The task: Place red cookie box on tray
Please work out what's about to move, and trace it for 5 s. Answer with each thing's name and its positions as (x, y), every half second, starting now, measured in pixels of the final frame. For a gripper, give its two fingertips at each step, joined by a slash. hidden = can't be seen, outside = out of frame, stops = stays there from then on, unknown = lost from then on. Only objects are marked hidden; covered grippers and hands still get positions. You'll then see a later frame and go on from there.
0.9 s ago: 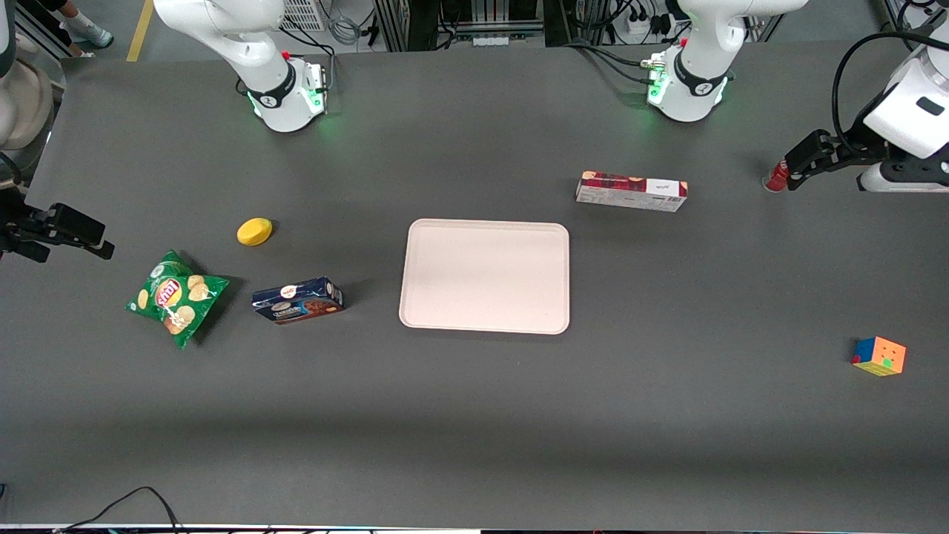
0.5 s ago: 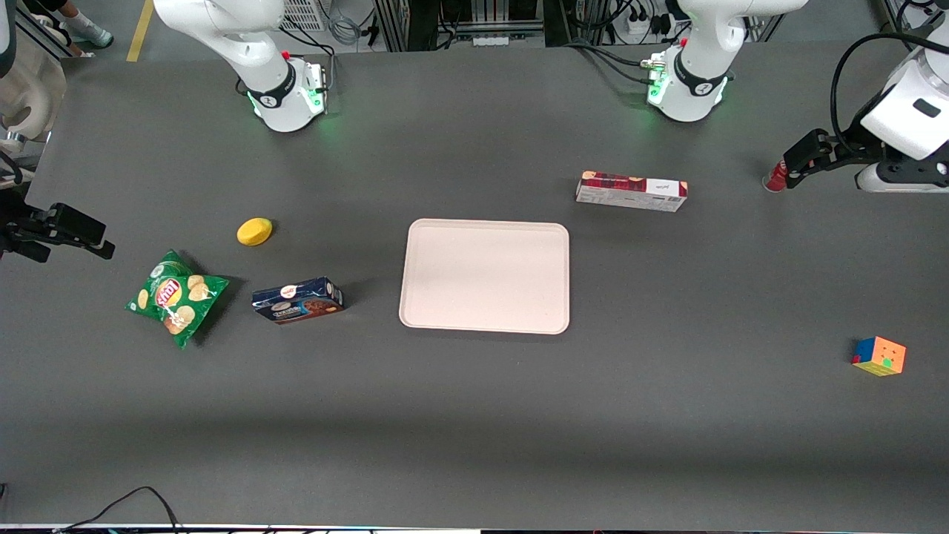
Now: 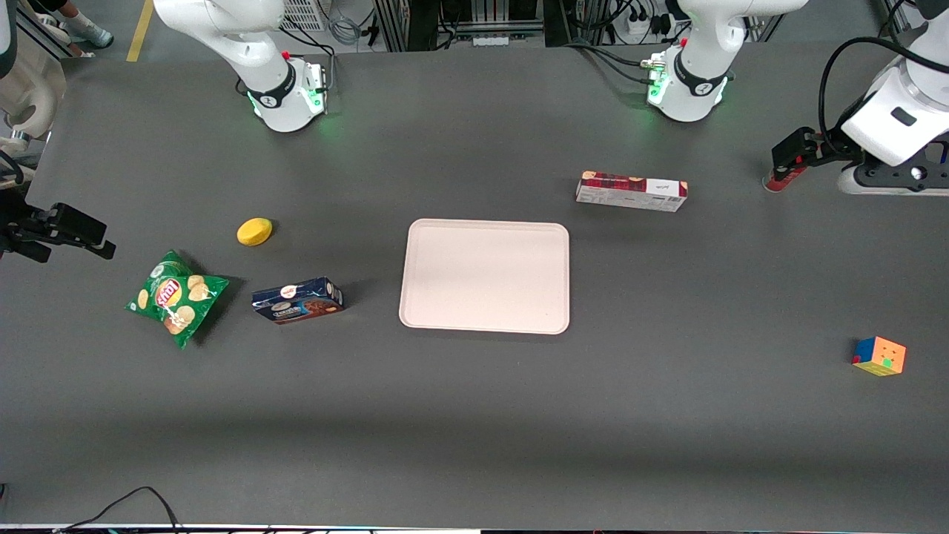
gripper: (777, 176)/(841, 176) (761, 152)/(822, 166) (733, 130)/(778, 167) (700, 124)/(730, 165) (661, 107)/(682, 147) (654, 146)/(666, 184) (650, 167)/(658, 201) (632, 172)/(637, 206) (631, 171)/(635, 205) (628, 179)/(632, 206) (632, 190)/(633, 205)

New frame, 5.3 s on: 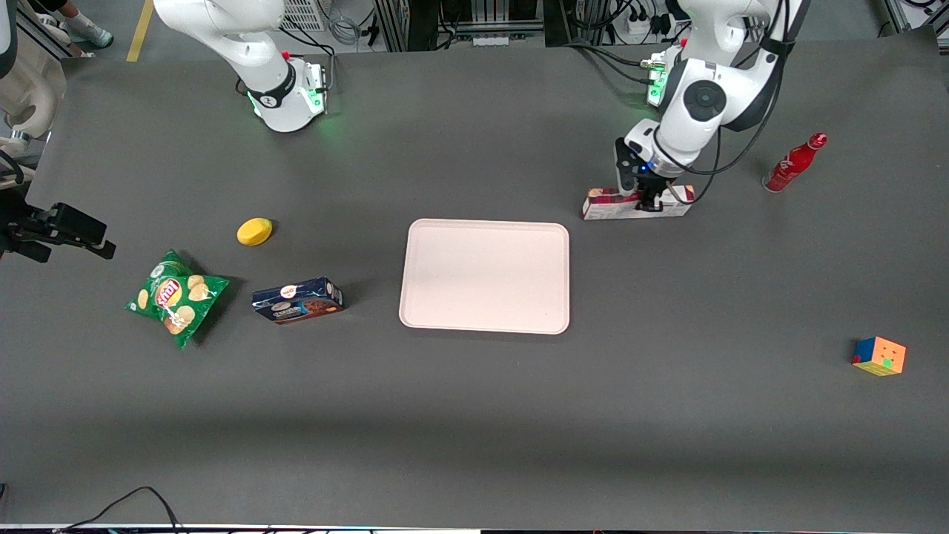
red cookie box: (638, 203) (662, 228) (662, 241) (605, 242) (567, 258) (556, 264) (554, 267) stops
gripper: (639, 200)/(640, 208) (672, 219)/(677, 227) (664, 227)/(674, 232) (598, 229)/(609, 231) (561, 250)/(571, 252) (551, 257)/(561, 258) (545, 258)/(554, 259) (549, 266)/(558, 266) (537, 265)/(570, 267) (554, 265)/(597, 267) (644, 223)/(697, 225)

